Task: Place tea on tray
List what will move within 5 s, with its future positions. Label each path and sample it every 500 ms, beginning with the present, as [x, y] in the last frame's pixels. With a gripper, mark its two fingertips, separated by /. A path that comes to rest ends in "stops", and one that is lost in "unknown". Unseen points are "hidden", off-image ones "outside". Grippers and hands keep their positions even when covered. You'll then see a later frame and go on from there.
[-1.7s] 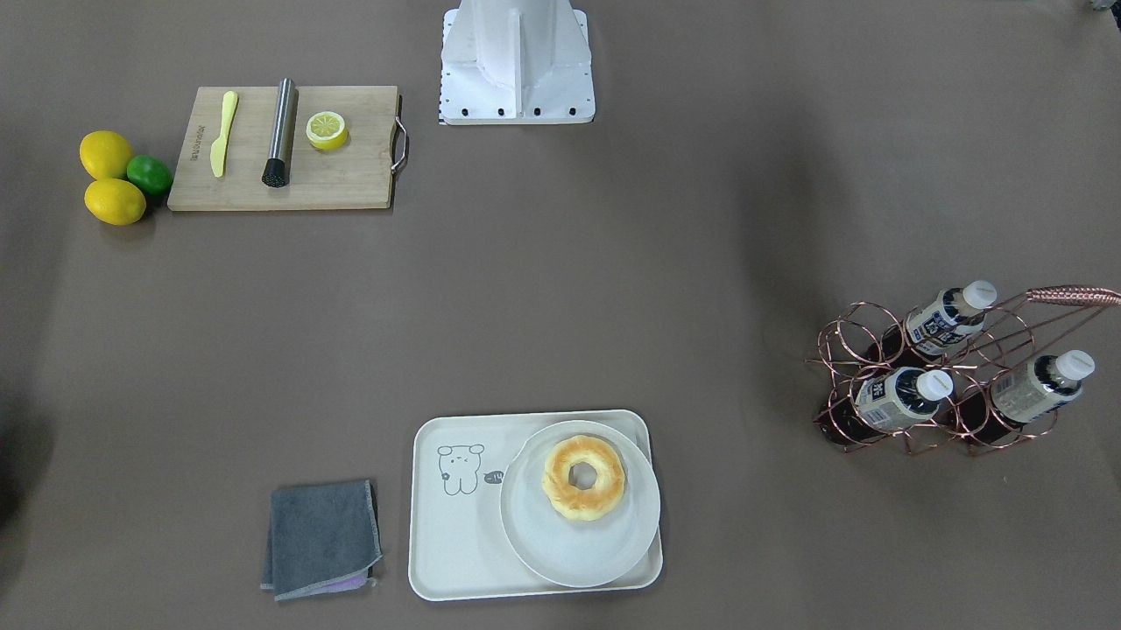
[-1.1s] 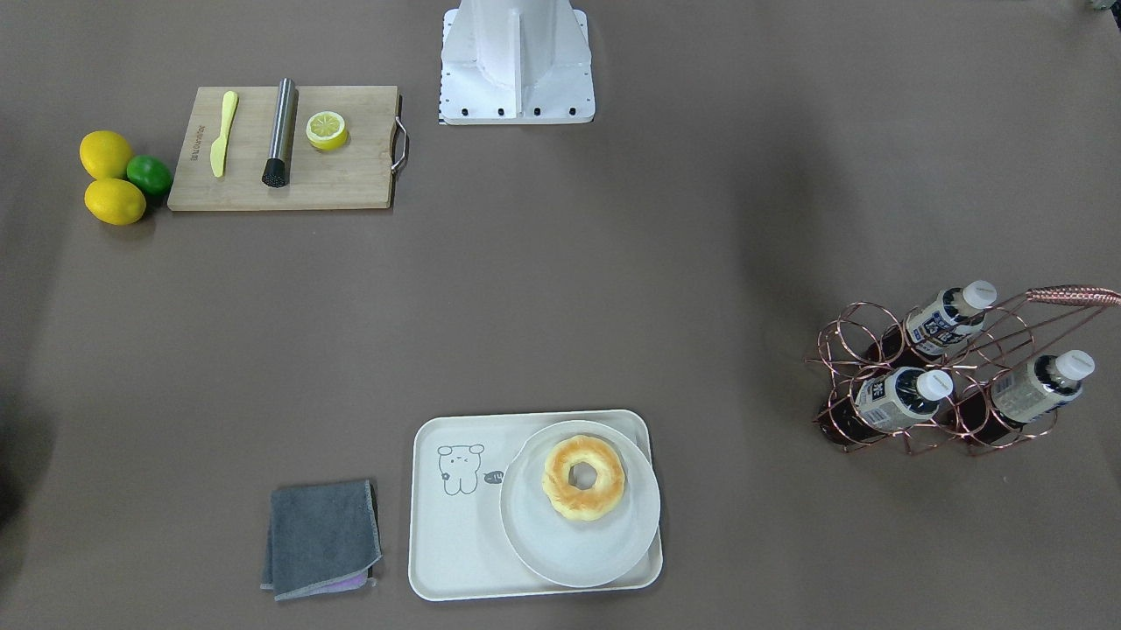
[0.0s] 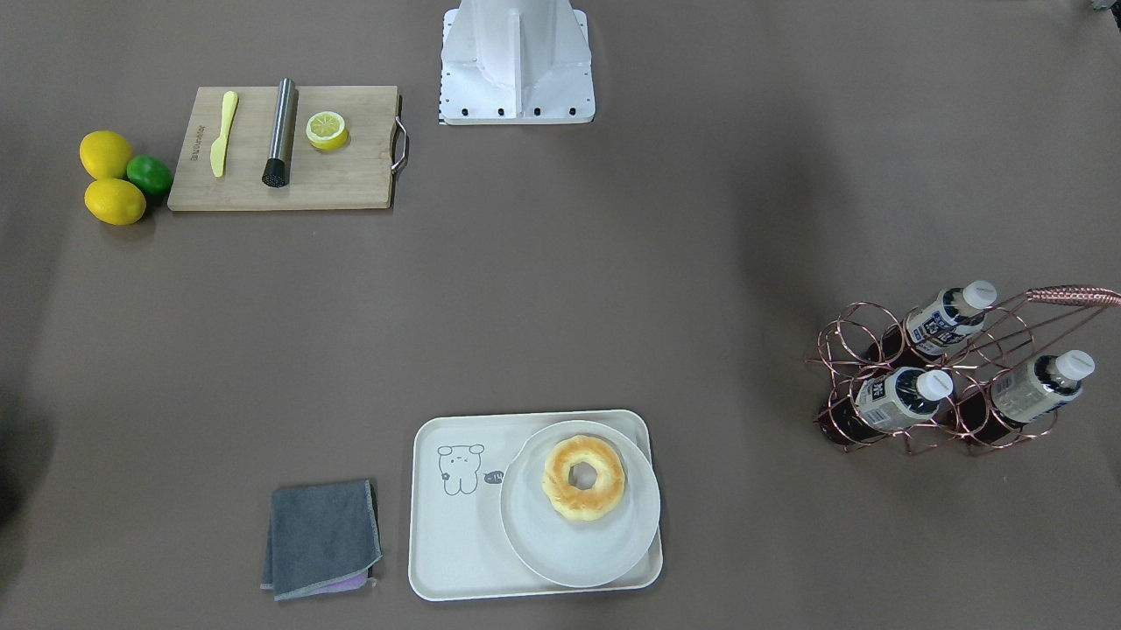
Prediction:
robot's left gripper: outside outside outside outside outside outside outside/[1067, 234] [1061, 271]/[986, 243] [1045, 265]/[976, 246] [1019, 285]/[947, 270] [1000, 301]/[935, 289]

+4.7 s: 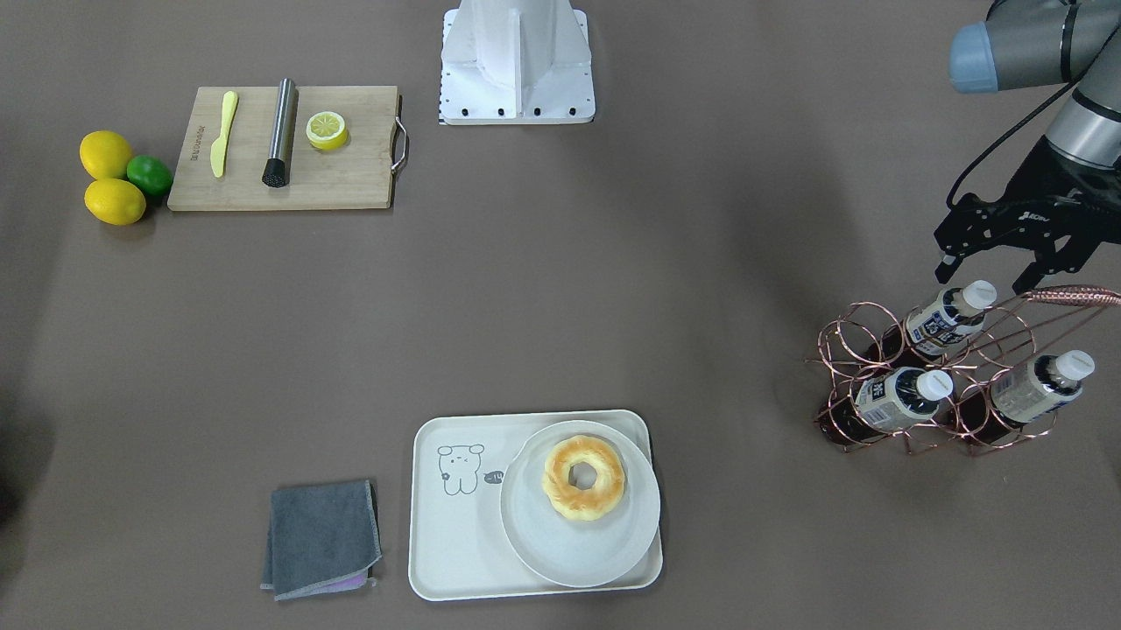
tea bottle with white cap: [930, 327] [930, 324] [930, 320] [957, 306] [1002, 286] [957, 254] [879, 217] [798, 183] [669, 197] [604, 215] [564, 235]
robot's left gripper: [1009, 293]/[937, 279] [984, 303]/[942, 295] [973, 296]/[948, 290] [1001, 289]/[975, 283] [1070, 258]/[1039, 252] [1084, 197]/[1050, 190] [973, 151]/[943, 143] [851, 142]/[819, 138] [702, 161]/[672, 159] [592, 178]/[564, 176] [549, 207]/[523, 204]

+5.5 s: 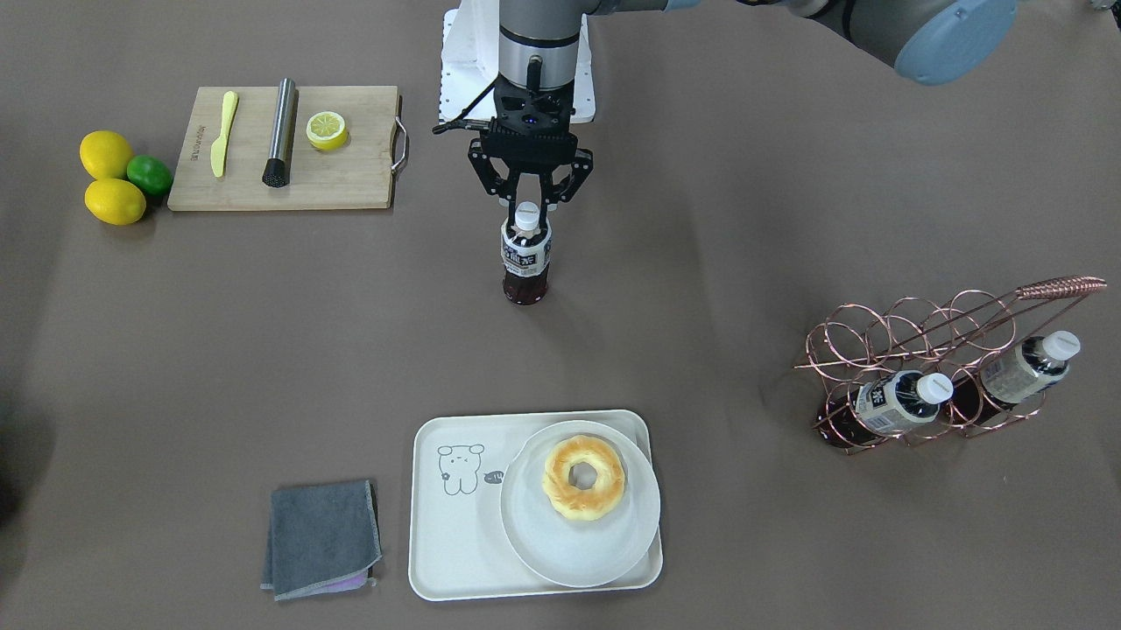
robot's left gripper: [541, 221]/[516, 218] [563, 217]/[498, 209] [603, 196]/[526, 182] [707, 220]/[632, 206] [789, 246]/[712, 236] [983, 244]/[901, 241] outside/[1078, 205] outside outside stops
robot's right gripper: outside outside outside outside outside outside [73, 273]/outside [290, 241]/[202, 248] [446, 199]/[362, 201] [517, 183]/[440, 184] [540, 197]/[466, 199]

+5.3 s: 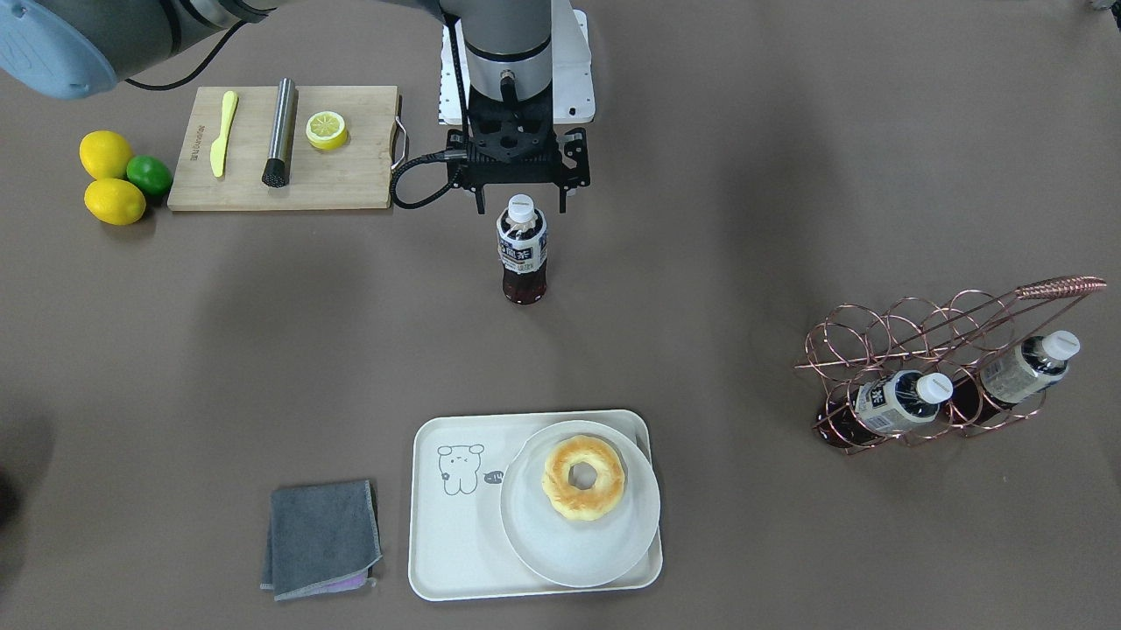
tea bottle with white cap: [522, 252] [522, 252] [522, 252] [518, 253] [513, 253] [505, 265] [479, 323] [461, 387] [442, 452] [436, 473] [436, 475]
robot's right gripper: [559, 209]/[486, 211] [565, 216]/[497, 217] [553, 222]/[488, 221] [533, 225]/[508, 225] [531, 219]/[506, 218] [513, 231]/[487, 230] [487, 306]/[458, 304] [452, 413]/[421, 410] [434, 454]/[404, 451] [434, 479]/[404, 476] [437, 479]/[407, 476]

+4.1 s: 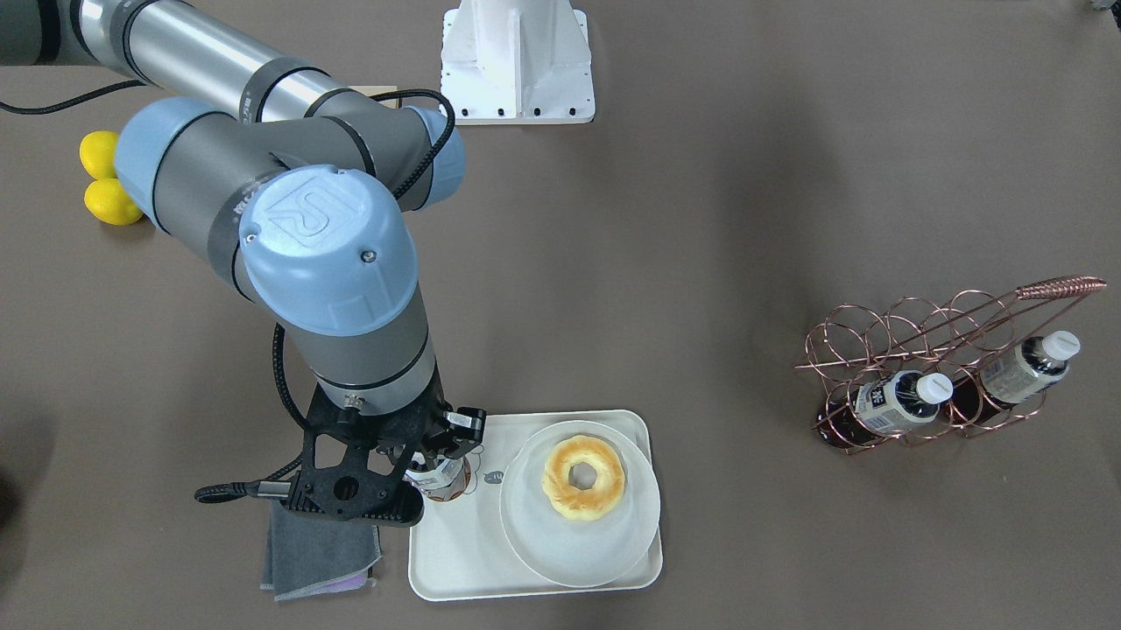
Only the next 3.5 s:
robot's right gripper: [433, 462]/[402, 460] [435, 480]/[404, 478] [437, 478]/[408, 475] [436, 479]/[407, 477] [457, 478]/[380, 473] [449, 438]/[353, 432] [313, 302]/[217, 296] [44, 300]/outside

